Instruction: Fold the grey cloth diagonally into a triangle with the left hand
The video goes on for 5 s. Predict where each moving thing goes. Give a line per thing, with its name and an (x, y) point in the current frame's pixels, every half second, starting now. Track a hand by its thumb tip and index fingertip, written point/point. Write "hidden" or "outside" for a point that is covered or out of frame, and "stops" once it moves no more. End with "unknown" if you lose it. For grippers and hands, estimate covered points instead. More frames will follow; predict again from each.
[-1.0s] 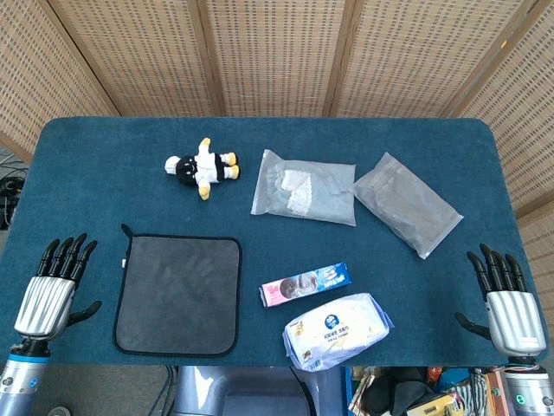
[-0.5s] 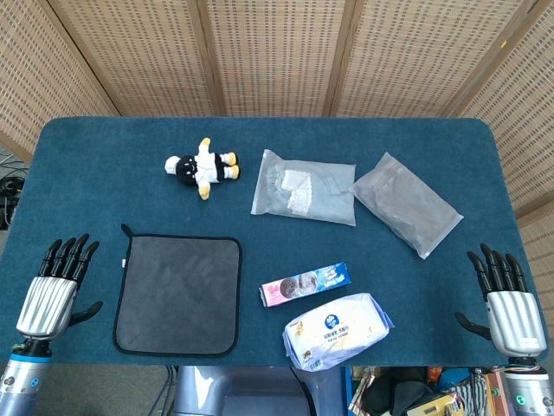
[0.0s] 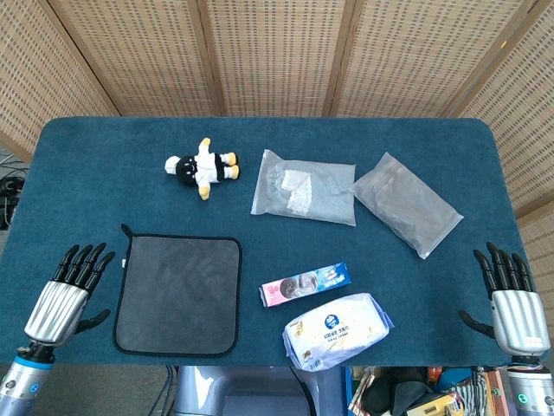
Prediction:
left robot hand: (109, 310)/(114, 252) (104, 330)/(126, 283) (103, 351)/(124, 319) (101, 355)/(120, 328) (107, 350)/(125, 325) (115, 348)/(132, 326) (120, 344)/(134, 326) (125, 341)/(137, 325) (130, 336)/(138, 327) (134, 333)/(138, 326) (134, 331)/(138, 325)
right robot hand: (460, 311)/(474, 250) (461, 311)/(476, 250) (461, 310)/(477, 250) (461, 309)/(479, 249) (462, 308)/(483, 248) stops

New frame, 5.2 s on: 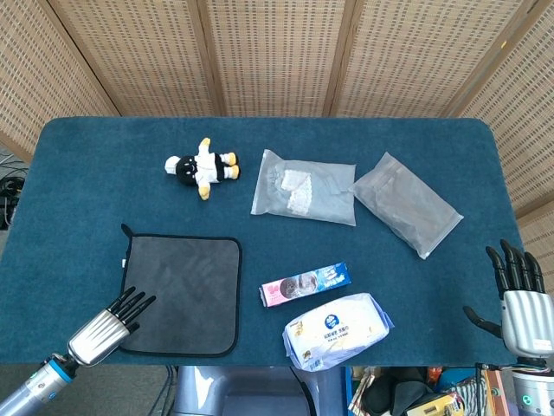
grey cloth with green underside: (178, 295) (179, 294) (181, 292) (186, 288) (192, 283) (196, 280) stops
left robot hand: (134, 331)/(138, 325) (135, 330)/(139, 325) (141, 320)/(145, 315) (162, 298)/(167, 293) (188, 278)/(194, 272) (207, 261)/(213, 255) (215, 259)/(222, 253) (219, 251)/(227, 244) (221, 248)/(239, 225) (198, 249)/(220, 215) (157, 279)/(167, 233)

